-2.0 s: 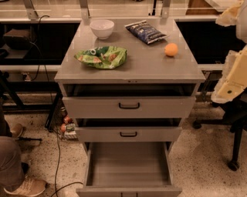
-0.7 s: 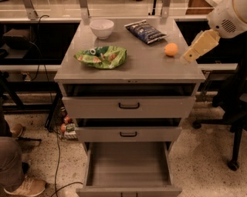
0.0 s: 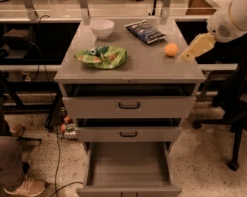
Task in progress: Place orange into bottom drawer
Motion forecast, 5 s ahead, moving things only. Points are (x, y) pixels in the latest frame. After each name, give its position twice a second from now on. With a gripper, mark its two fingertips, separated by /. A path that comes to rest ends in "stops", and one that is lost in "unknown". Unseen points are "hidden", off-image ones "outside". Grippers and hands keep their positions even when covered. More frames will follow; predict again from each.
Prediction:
orange: (171, 50) (171, 50) (171, 50) (171, 50) (171, 50) (171, 50) (171, 50) (171, 50) (171, 50) (179, 42) (184, 34)
robot gripper: (180, 60)/(188, 48) (176, 58)/(183, 50) (172, 56)/(178, 48) (166, 54)/(172, 46) (162, 53)/(168, 45) (160, 53)/(167, 46) (161, 51)/(165, 47) (162, 51)/(165, 47) (163, 50)/(165, 47) (171, 43)/(173, 39) (176, 35)/(177, 31)

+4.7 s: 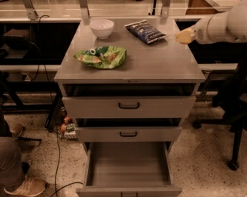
orange: (184, 37) (184, 33) (190, 37) (195, 48) (195, 65) (195, 80) (191, 90) (185, 101) (175, 114) (165, 127) (162, 131)
robot gripper: (176, 38)/(178, 34) (176, 33)/(177, 30) (180, 38)/(181, 34) (185, 50)/(185, 46) (186, 68)/(185, 63) (185, 83)/(185, 79) (182, 93)/(181, 89) (176, 104)/(176, 100) (167, 116)/(167, 112) (158, 129)/(157, 125) (155, 134)/(154, 130)

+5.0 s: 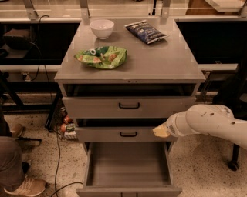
orange: (162, 131) (160, 138) (157, 146) (154, 154) (150, 158) (142, 162) (129, 169) (121, 169) (116, 169) (113, 171) (111, 173)
robot gripper: (155, 134)/(154, 130) (153, 140)/(153, 135) (151, 148)/(150, 144) (147, 156)/(146, 152) (144, 160)/(143, 156) (136, 165)/(136, 160) (124, 173)/(124, 167) (116, 173)/(117, 167) (111, 173)/(112, 167) (108, 174)/(109, 168) (106, 176)/(108, 167)

